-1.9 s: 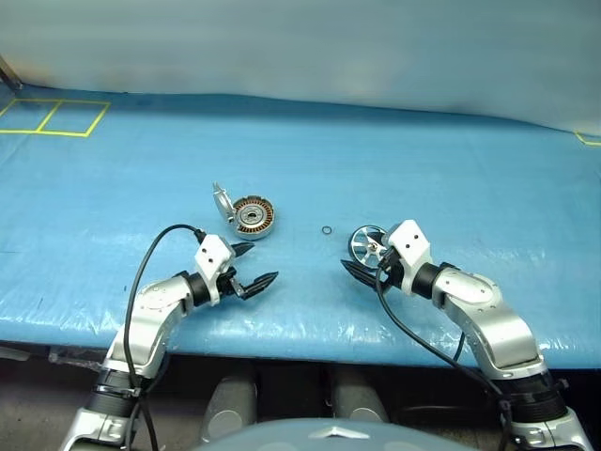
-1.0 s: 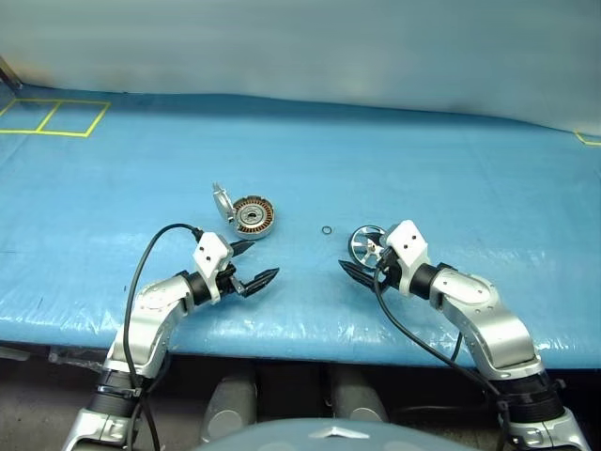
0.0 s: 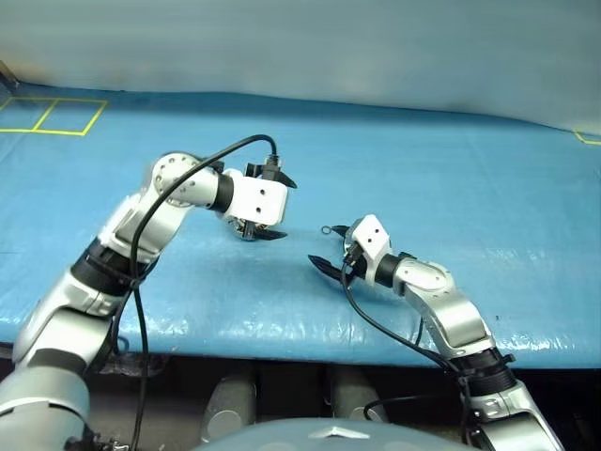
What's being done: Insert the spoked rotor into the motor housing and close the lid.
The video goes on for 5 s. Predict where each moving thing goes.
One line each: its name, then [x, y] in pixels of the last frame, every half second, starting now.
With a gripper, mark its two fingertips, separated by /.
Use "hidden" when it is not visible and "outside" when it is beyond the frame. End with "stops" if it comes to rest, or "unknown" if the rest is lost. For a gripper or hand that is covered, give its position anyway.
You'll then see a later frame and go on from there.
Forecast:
round metal housing lid: hidden hidden hidden [215, 204] hidden hidden hidden hidden hidden hidden [217, 184]
left gripper: [298, 187]/[287, 235] [304, 180]/[287, 224] [262, 185]/[269, 227] [241, 182]/[271, 220] [236, 185]/[268, 224] [232, 191]/[263, 232] [235, 206]/[255, 242] [238, 215]/[254, 245] [239, 217]/[251, 245] [240, 214]/[247, 241] [241, 212]/[243, 238]
right gripper: [308, 255]/[331, 227] [303, 266]/[323, 235] [292, 266]/[314, 235] [273, 272]/[297, 243] [267, 273]/[292, 243] [265, 271]/[290, 241] [263, 271]/[288, 241] [259, 273]/[284, 241] [259, 273]/[285, 241] [269, 273]/[295, 241] [279, 273]/[305, 241]

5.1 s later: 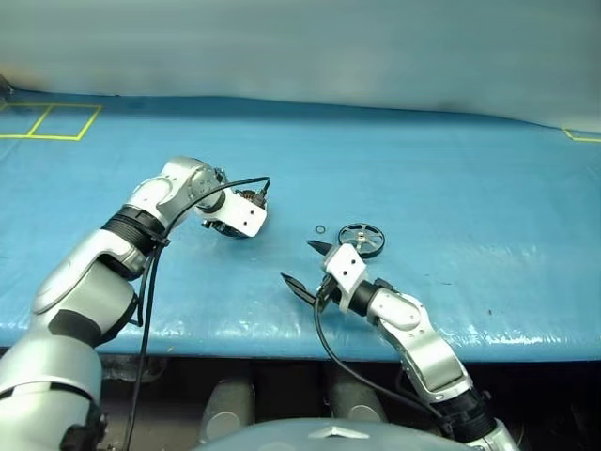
silver motor housing: [245, 212] [262, 230] [272, 247] [280, 257] [279, 257] [279, 258] [278, 258] stops
round metal housing lid: [217, 184] [241, 194] [261, 209] [284, 218] stops
small black ring: [320, 228] [324, 228] [324, 228] [324, 228] [324, 228] [324, 228] hidden hidden hidden [286, 260] [278, 258]
left gripper: [241, 211]/[242, 237] [260, 227]/[254, 251] [271, 243]/[260, 266] [279, 253]/[264, 275] [276, 252]/[259, 283] [270, 250]/[259, 288] [260, 242]/[264, 276] [251, 234]/[269, 263] [247, 235]/[271, 263] [246, 246]/[269, 276] [245, 251]/[269, 281]
right gripper: [281, 272]/[307, 241] [289, 276]/[316, 246] [294, 278]/[322, 248] [293, 278]/[321, 248] [298, 264]/[328, 239] [310, 245]/[340, 227] [313, 240]/[335, 227] [316, 234]/[330, 227] [309, 241]/[317, 234] [285, 262]/[293, 251] [278, 262]/[284, 253]

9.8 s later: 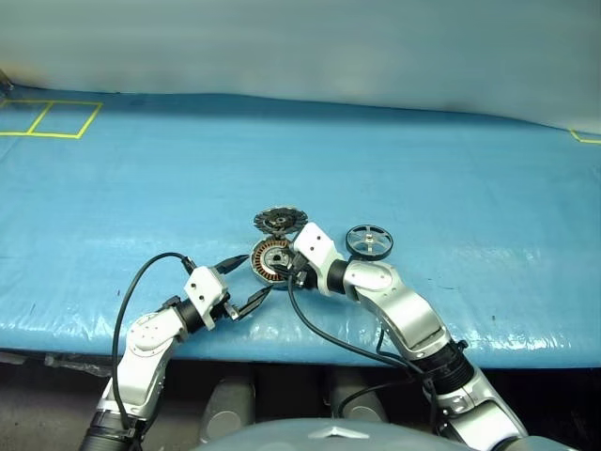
spoked rotor: [370, 242] [370, 242] [370, 242] [370, 242] [370, 242] [373, 245] [371, 247] [360, 249] [337, 255] [303, 256] [289, 253]
right gripper: [269, 267]/[283, 249] [273, 255]/[278, 250] [277, 258]/[281, 253] [294, 235]/[300, 231] [364, 244]/[374, 235] [376, 251]/[385, 241] [369, 260]/[378, 250] [357, 261]/[370, 251] [334, 266]/[348, 254] [303, 267]/[315, 254] [289, 263]/[300, 250]

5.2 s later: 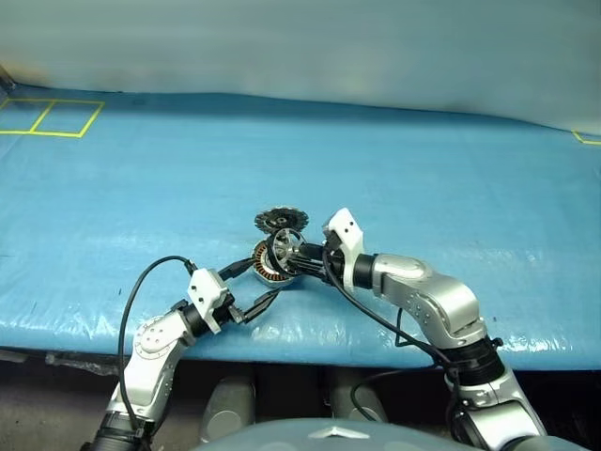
right gripper: [287, 261]/[298, 249] [283, 260]/[293, 247] [279, 258]/[289, 242] [277, 262]/[286, 246] [277, 260]/[286, 244] [278, 260]/[287, 243] [279, 264]/[291, 243] [278, 270]/[297, 241] [294, 253]/[310, 231] [329, 241]/[332, 212] [288, 212]/[286, 195]

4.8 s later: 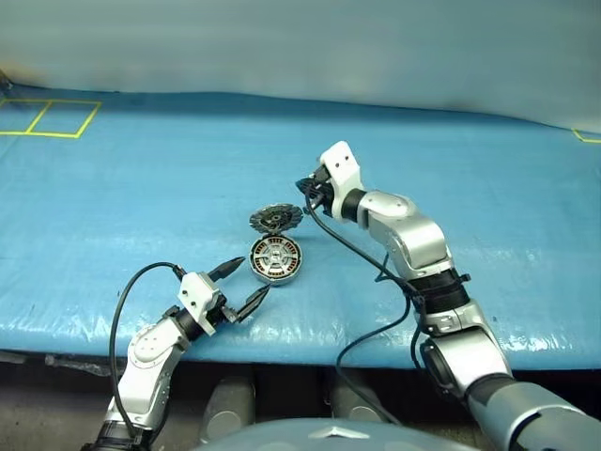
round metal housing lid: [277, 218] [277, 231] [275, 250] [276, 255] [276, 256] [276, 256] [275, 255] [273, 253] [272, 251] stops
right gripper: [303, 210]/[295, 183] [266, 215]/[273, 212] [269, 246]/[275, 243] [270, 255]/[277, 252] [267, 259]/[282, 243] [264, 261]/[286, 236] [262, 261]/[284, 237] [261, 259]/[282, 238] [260, 256]/[281, 239] [257, 253]/[277, 239] [254, 251]/[274, 239]

